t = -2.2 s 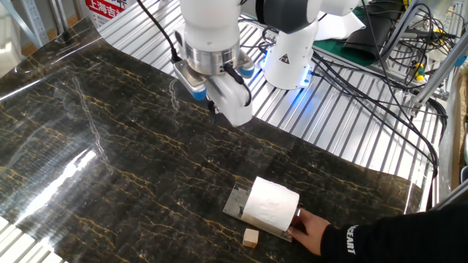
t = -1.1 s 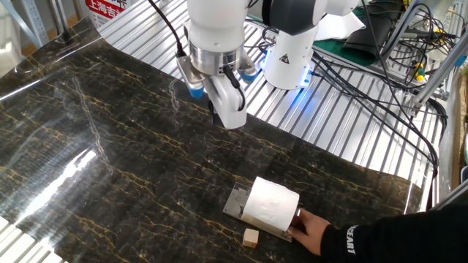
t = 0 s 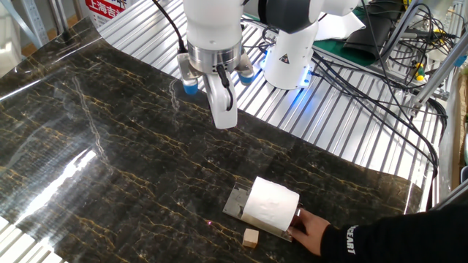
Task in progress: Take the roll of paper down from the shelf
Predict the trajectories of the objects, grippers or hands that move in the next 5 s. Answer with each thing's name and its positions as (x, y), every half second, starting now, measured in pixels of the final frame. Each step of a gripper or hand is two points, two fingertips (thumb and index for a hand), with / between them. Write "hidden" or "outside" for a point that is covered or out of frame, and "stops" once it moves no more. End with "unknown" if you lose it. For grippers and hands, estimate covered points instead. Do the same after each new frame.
gripper: (216, 122)/(216, 122) (218, 126)/(218, 126) (235, 141)/(235, 141) (243, 153)/(243, 153) (244, 162)/(244, 162) (244, 162)/(244, 162) (244, 162)/(244, 162) (244, 162)/(244, 162) (248, 151)/(245, 181) (255, 158)/(250, 188) (259, 166)/(252, 197)

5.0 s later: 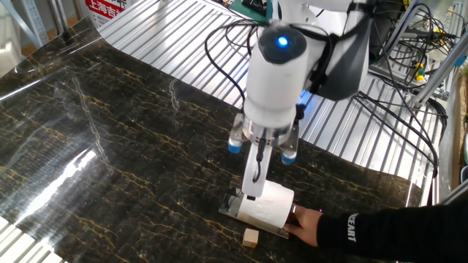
shiny metal roll holder: (259, 210) (259, 210) (258, 210) (258, 209) (257, 207) (257, 207) (257, 207) (258, 207) (259, 207) (260, 207) (275, 213)
human hand: (284, 226)/(293, 207) (284, 226)/(293, 207) (284, 226)/(292, 207) (284, 223)/(292, 206) (284, 221)/(292, 205) (284, 221)/(292, 205) (284, 221)/(292, 205) (284, 220)/(293, 205) (285, 220)/(294, 205) (286, 220)/(295, 205) (302, 224)/(310, 210)
gripper: (259, 166)/(252, 197) (260, 171)/(253, 201) (263, 173)/(256, 203) (266, 172)/(259, 201) (267, 174)/(260, 203) (266, 177)/(259, 206) (264, 180)/(258, 209) (264, 180)/(258, 209) (264, 180)/(258, 209) (264, 180)/(258, 209) (263, 184)/(259, 204)

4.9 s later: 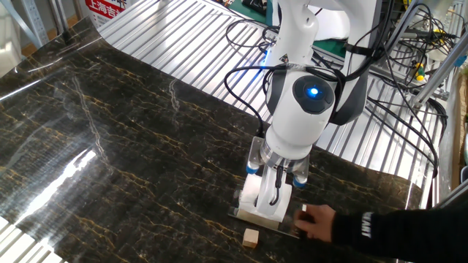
white paper roll: (265, 198) (265, 192) (259, 181) (250, 179) (241, 176) (233, 176) (225, 175) (219, 177) (214, 179) (212, 181) (211, 186)
shiny metal roll holder: (268, 210) (302, 223) (317, 226) stops
human hand: (295, 222)/(303, 207) (330, 234)/(339, 218) (345, 239)/(350, 226) (345, 239)/(351, 224) stops
gripper: (263, 182)/(259, 207) (260, 177)/(259, 198) (253, 170)/(256, 191) (245, 166)/(253, 187) (238, 164)/(249, 184) (228, 163)/(243, 182) (218, 163)/(237, 179) (211, 164)/(233, 177) (206, 168)/(229, 178) (202, 174)/(225, 183) (203, 176)/(225, 186)

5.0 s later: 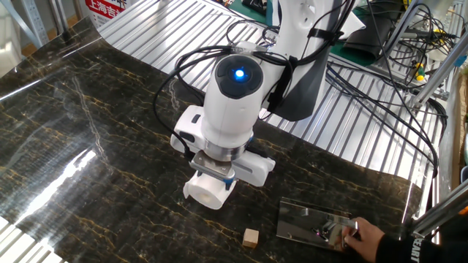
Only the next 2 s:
white paper roll: (211, 186) (204, 200) (203, 205) stops
shiny metal roll holder: (317, 224) (317, 224) (317, 223) (309, 214) (294, 197)
human hand: (345, 238)/(351, 221) (345, 238)/(351, 221) (345, 236)/(351, 220) (339, 221)/(345, 205) (322, 195)/(330, 182)
gripper: (203, 176)/(225, 186) (203, 176)/(225, 186) (198, 174)/(231, 189) (200, 168)/(232, 183) (200, 167)/(233, 182)

